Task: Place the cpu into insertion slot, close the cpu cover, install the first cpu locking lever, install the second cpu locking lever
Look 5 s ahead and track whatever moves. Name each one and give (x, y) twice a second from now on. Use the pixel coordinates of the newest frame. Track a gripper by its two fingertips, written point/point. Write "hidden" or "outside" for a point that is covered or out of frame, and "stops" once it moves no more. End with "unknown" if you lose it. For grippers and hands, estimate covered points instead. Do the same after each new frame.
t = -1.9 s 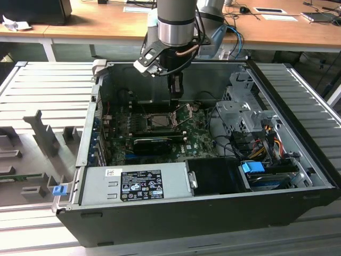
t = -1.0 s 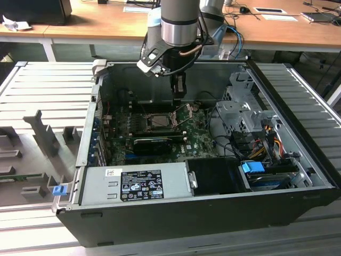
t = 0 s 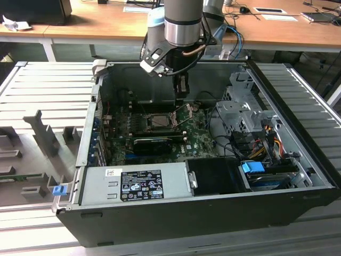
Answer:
gripper: (184, 110)/(184, 110) (187, 110)/(187, 110) (190, 110)/(190, 109) (191, 111)/(191, 111) (194, 112)/(194, 112) (198, 112)/(197, 112) (201, 113)/(201, 113) (204, 115)/(204, 115) (199, 116)/(199, 116) (197, 116)/(197, 116) (196, 116)/(196, 116)

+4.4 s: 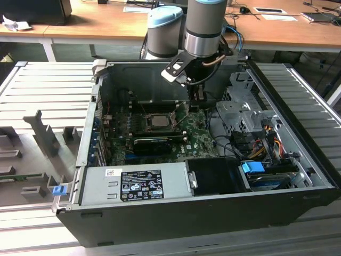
metal CPU socket cover: (181, 114) (179, 113) (178, 113) (176, 112) (174, 112) (173, 112) (172, 112) (170, 112) (169, 112) stops
gripper: (198, 116)/(198, 116) (196, 116)/(196, 116) (194, 116)/(194, 116) (191, 116)/(191, 116) (189, 116)/(188, 116) (185, 117)/(185, 116) (182, 117)/(182, 117) (180, 117)/(180, 117) (178, 118)/(178, 117) (178, 119)/(178, 118) (176, 119)/(176, 119)

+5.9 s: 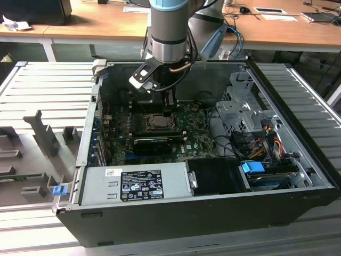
metal CPU socket cover: (164, 115) (162, 117) (161, 118) (161, 119) stops
gripper: (172, 121)/(172, 121) (166, 121)/(166, 121) (164, 121)/(164, 121) (163, 121)/(163, 121) (163, 120)/(163, 120) (164, 120)/(163, 119) (164, 120)/(163, 119) (164, 119)/(164, 118) (164, 118)/(164, 117) (164, 116)/(164, 115) (164, 112)/(164, 112)

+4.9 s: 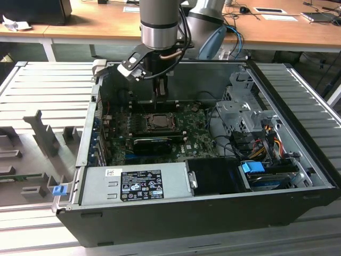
gripper: (164, 113)/(164, 113) (164, 110)/(164, 110) (164, 108)/(164, 108) stops

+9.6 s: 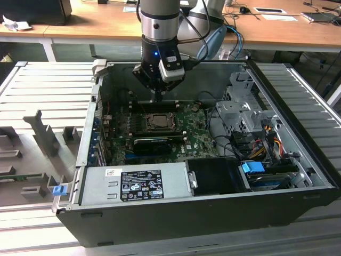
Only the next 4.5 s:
gripper: (163, 105)/(163, 105) (163, 105)/(162, 105) (162, 105)/(162, 105) (162, 105)/(162, 105) (155, 106)/(154, 106) (145, 108)/(145, 108) (140, 109)/(139, 109) (137, 109)/(137, 110) (136, 108)/(136, 108) (139, 106)/(139, 106)

